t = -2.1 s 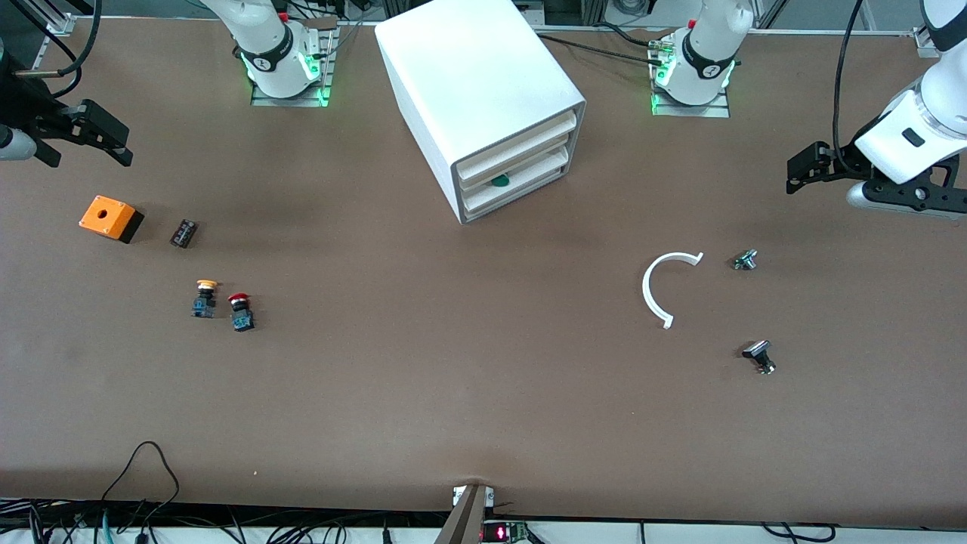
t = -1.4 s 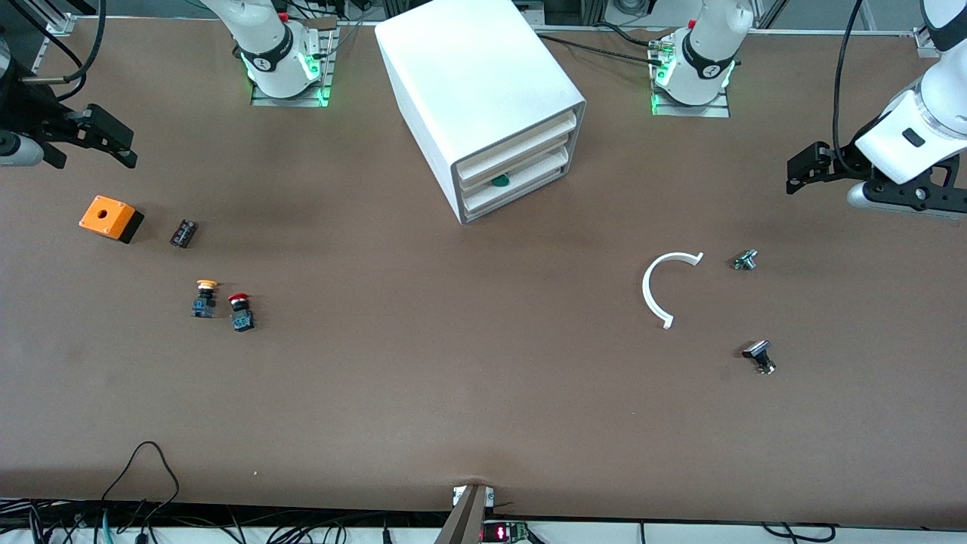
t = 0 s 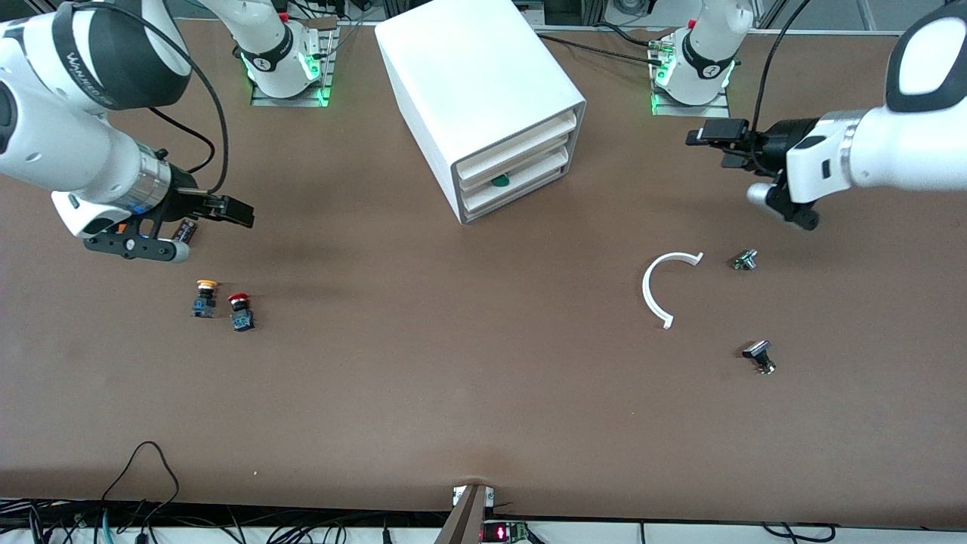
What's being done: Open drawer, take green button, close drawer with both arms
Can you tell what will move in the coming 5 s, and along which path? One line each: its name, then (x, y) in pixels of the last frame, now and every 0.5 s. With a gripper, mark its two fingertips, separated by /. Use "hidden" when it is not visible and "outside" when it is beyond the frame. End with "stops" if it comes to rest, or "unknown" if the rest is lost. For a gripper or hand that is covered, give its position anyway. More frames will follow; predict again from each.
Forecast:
white drawer: (497, 153) (497, 153) (497, 153) (497, 153) (497, 153) (497, 153) (503, 160) (511, 169) (518, 178) (527, 195) (529, 199)
green push button: (500, 172) (500, 172) (500, 172) (500, 172) (500, 172) (500, 172) (506, 180) (513, 189) (519, 197) (529, 216) (532, 221)
robot's left gripper: (687, 138)/(719, 160) (652, 154)/(662, 182) (598, 182)/(601, 202) (565, 175)/(567, 192) (548, 181)/(549, 197) (538, 171)/(538, 184) (534, 168)/(534, 179) (532, 170)/(532, 174) (549, 197)/(549, 201) (563, 224)/(563, 228) (581, 225)/(583, 245)
robot's right gripper: (199, 215)/(249, 223) (247, 221)/(295, 232) (285, 229)/(332, 241) (321, 232)/(366, 245) (352, 231)/(396, 246) (365, 228)/(409, 244) (364, 229)/(408, 245) (367, 231)/(412, 247) (389, 233)/(435, 247) (446, 219)/(494, 223) (496, 214)/(542, 211)

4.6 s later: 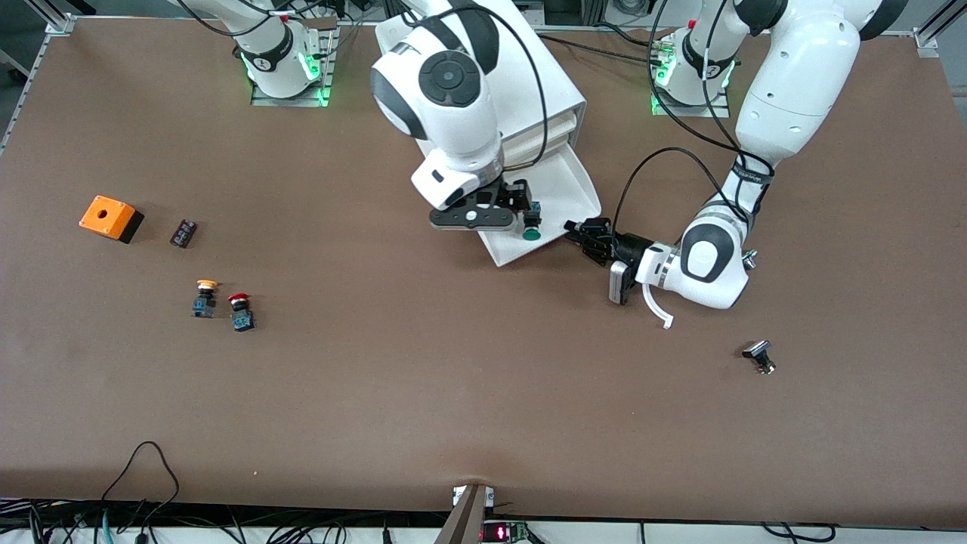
green push button: (532, 221) (532, 221) (532, 221) (529, 231) (527, 242) (473, 281) (382, 310) (307, 325) (289, 320) stops
robot's left gripper: (564, 225)/(565, 232) (591, 224)/(595, 247) (637, 215)/(658, 236) (687, 201)/(730, 224) (742, 193)/(796, 215) (759, 215)/(816, 220) (764, 185)/(821, 190) (760, 185)/(817, 189) (724, 211)/(776, 207) (632, 256)/(675, 241) (572, 266)/(607, 250)
robot's right gripper: (463, 216)/(511, 217) (502, 214)/(546, 211) (509, 215)/(551, 212) (517, 216)/(551, 214) (526, 223)/(544, 222) (477, 267)/(498, 269) (353, 303)/(375, 301) (301, 316)/(320, 313) (276, 309)/(293, 306) (252, 314)/(294, 307) (206, 289)/(256, 282)

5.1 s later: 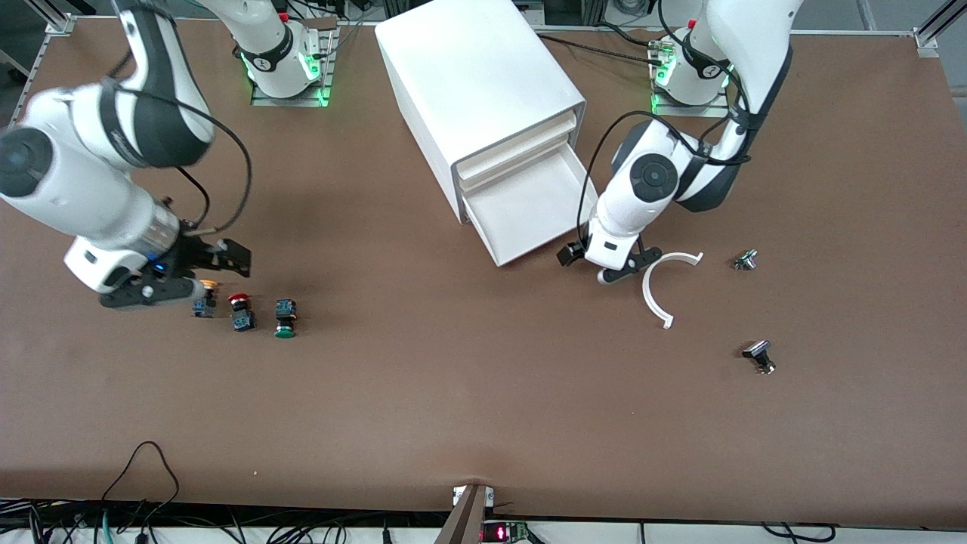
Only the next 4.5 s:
white drawer: (529, 199) (527, 197) (509, 168) (504, 161) (500, 156) stops
robot's left gripper: (567, 263)/(602, 247) (547, 244)/(580, 226) (529, 214)/(564, 199) (509, 193)/(545, 179) (506, 188)/(541, 174) (518, 193)/(555, 179) (592, 219)/(639, 209) (703, 238)/(758, 241) (764, 216)/(823, 224) (777, 202)/(836, 209)
robot's right gripper: (197, 282)/(247, 275) (120, 221)/(179, 216) (80, 182)/(143, 185) (79, 181)/(143, 184) (75, 183)/(139, 184) (72, 183)/(136, 185) stops

